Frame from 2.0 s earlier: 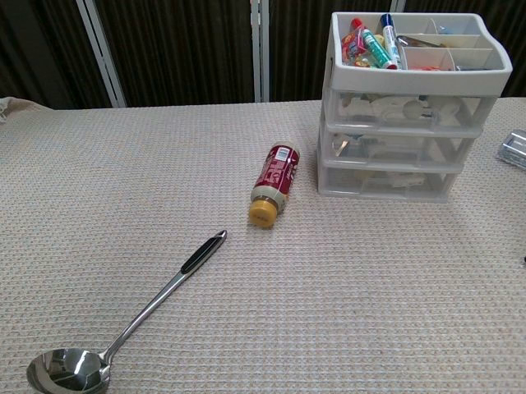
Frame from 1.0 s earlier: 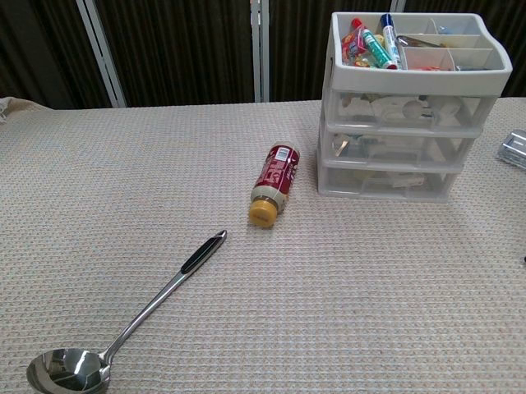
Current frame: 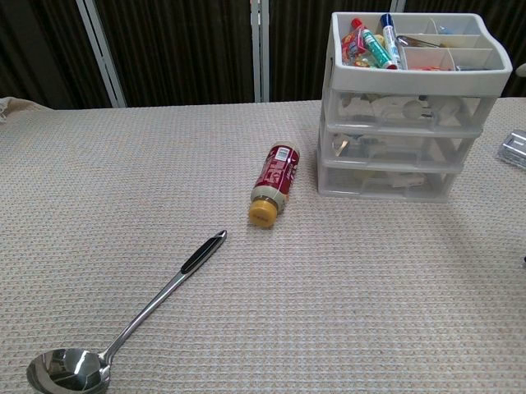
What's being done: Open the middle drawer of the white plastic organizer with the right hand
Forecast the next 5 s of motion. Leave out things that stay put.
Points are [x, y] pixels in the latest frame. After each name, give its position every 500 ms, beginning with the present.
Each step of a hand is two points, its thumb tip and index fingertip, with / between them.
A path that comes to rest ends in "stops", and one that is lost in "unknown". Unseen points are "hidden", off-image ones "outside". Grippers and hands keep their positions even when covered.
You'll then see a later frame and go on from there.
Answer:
clear plastic drawer: [408, 100] [408, 100] [408, 100] [408, 100] [408, 100] [408, 100] [408, 100] [405, 100] [404, 103] [404, 107] [405, 114]
white pouch with black cord: [443, 108] [443, 108] [443, 108] [443, 108] [443, 108] [443, 108] [443, 108] [441, 108] [440, 112] [440, 118] [442, 126]
small white ball: [413, 109] [413, 109] [413, 109] [413, 109] [413, 109] [413, 109] [413, 109] [408, 109] [405, 112] [407, 120] [399, 128]
right robot hand: [517, 71]/[524, 135] [442, 99]/[452, 154] [415, 118]/[414, 160] [403, 122]/[398, 156] [398, 121]/[391, 151] [387, 124]/[384, 149] [385, 121]/[380, 145] [376, 121]/[377, 136] [373, 124]/[375, 140] [370, 130]/[373, 149] [370, 139]/[376, 162]

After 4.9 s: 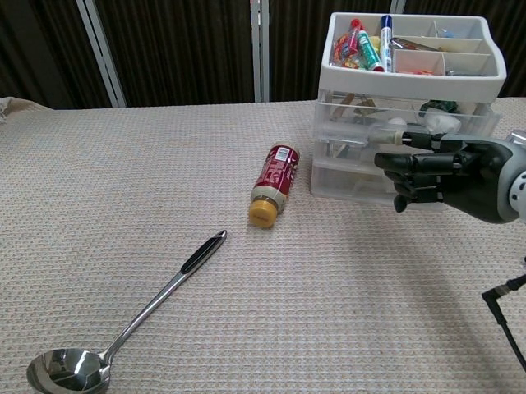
clear plastic drawer: [404, 113] [407, 118] [407, 121] [407, 121] [407, 121] [407, 128] [408, 139] [408, 151] [408, 149] [410, 153] [411, 154]
white pouch with black cord: [441, 125] [445, 129] [445, 131] [445, 131] [445, 133] [446, 139] [448, 147] [450, 154] [450, 156] [449, 159] [449, 160]
small white ball: [396, 127] [406, 132] [405, 133] [410, 135] [413, 135] [413, 141] [397, 150] [363, 156] [333, 152] [344, 157] [347, 160]
right robot hand: [370, 137]/[375, 159] [373, 143]/[382, 173] [382, 135]/[389, 180] [415, 102]/[425, 161] [433, 122]/[446, 159] [431, 138]/[448, 167] [433, 150]/[452, 178] [434, 159]/[457, 193] [435, 145]/[461, 190] [446, 107]/[470, 176] [463, 76]/[493, 155]

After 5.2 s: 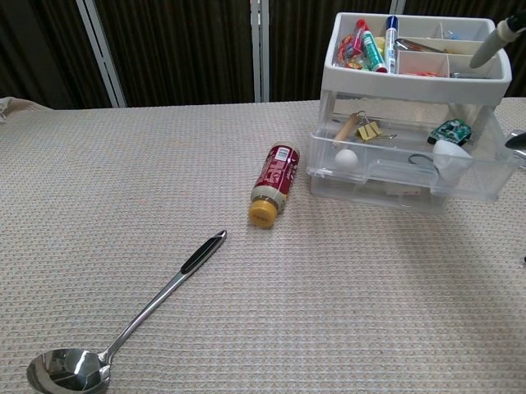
white pouch with black cord: [449, 160] [449, 160] [449, 160] [448, 161] [447, 162] [448, 165] [442, 157] [441, 153] [445, 142] [459, 111] hidden
small white ball: [346, 160] [353, 161] [352, 160] [351, 161] [352, 162] [356, 164] stops
right robot hand: [472, 66]/[506, 144] [461, 102]/[482, 144] [445, 110]/[468, 148] [434, 121]/[461, 156] [425, 135]/[457, 171] [436, 148]/[459, 176] [432, 152]/[439, 167] [433, 150]/[434, 161] [439, 137]/[437, 145] [455, 103]/[452, 112] outside

